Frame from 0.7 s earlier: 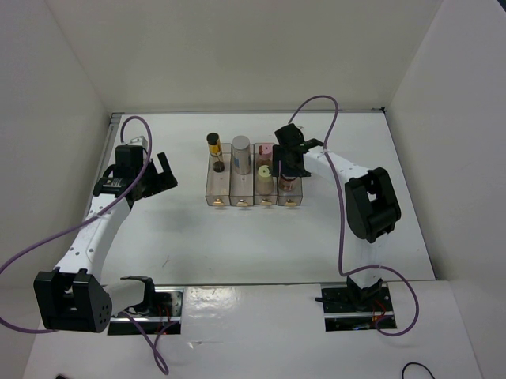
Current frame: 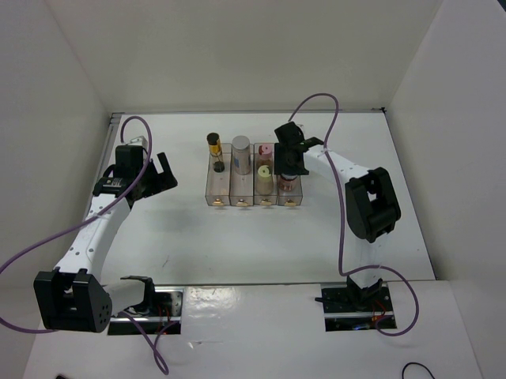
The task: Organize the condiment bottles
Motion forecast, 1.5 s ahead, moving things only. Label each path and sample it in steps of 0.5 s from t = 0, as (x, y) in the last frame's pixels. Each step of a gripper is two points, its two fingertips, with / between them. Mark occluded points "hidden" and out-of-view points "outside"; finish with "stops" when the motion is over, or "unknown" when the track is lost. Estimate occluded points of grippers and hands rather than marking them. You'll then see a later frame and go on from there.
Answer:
robot's left gripper: (151, 191)/(176, 181) (151, 191)/(176, 181) (154, 189)/(179, 180) (160, 181)/(184, 173)
robot's right gripper: (280, 173)/(298, 173) (278, 166)/(303, 167) (295, 162)/(321, 165) (304, 162)/(331, 167)

